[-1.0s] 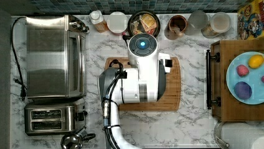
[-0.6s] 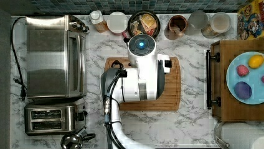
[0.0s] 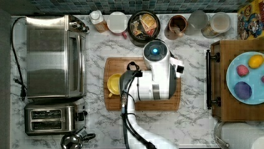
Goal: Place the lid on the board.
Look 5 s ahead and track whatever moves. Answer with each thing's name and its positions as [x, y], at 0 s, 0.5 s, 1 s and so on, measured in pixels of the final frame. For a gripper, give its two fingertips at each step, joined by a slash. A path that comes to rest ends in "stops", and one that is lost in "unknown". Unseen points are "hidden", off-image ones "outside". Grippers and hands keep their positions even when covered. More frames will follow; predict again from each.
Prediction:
gripper: [164, 77]/[162, 74] [175, 84]/[173, 81] [178, 86]/[177, 84] [177, 86]/[171, 74] [176, 83]/[168, 67] [174, 84]/[166, 68] [174, 85]/[166, 69] [171, 86]/[163, 70] [169, 85]/[161, 70] stops

